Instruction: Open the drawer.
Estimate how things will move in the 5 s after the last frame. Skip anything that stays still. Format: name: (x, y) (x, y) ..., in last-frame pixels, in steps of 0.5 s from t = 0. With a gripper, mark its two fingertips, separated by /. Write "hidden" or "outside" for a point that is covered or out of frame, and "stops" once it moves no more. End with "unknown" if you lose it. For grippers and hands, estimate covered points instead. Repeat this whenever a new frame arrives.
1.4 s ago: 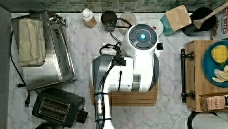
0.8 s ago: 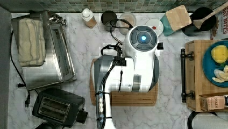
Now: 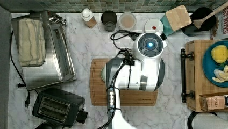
wooden drawer with black handle: (211, 76) (211, 76) (211, 76) (211, 76) (211, 76) (211, 76) (211, 76) (210, 76) (210, 76) (202, 76) (193, 76)
gripper: (149, 58)/(131, 55) (165, 60)/(148, 58) (183, 67)/(165, 65) (189, 71)/(172, 69) (188, 75)/(172, 74) (189, 76)/(172, 75) (188, 71)/(173, 70) (186, 73)/(171, 71) (185, 75)/(170, 73) (177, 75)/(162, 73) (166, 75)/(151, 73)

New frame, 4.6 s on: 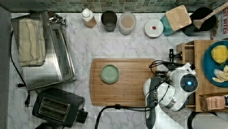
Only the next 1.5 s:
wooden drawer with black handle: (201, 76) (190, 76) (175, 76) (175, 76)
gripper: (174, 75)/(160, 73) (163, 76)/(149, 73) (148, 75)/(134, 73) (148, 75)/(133, 73)

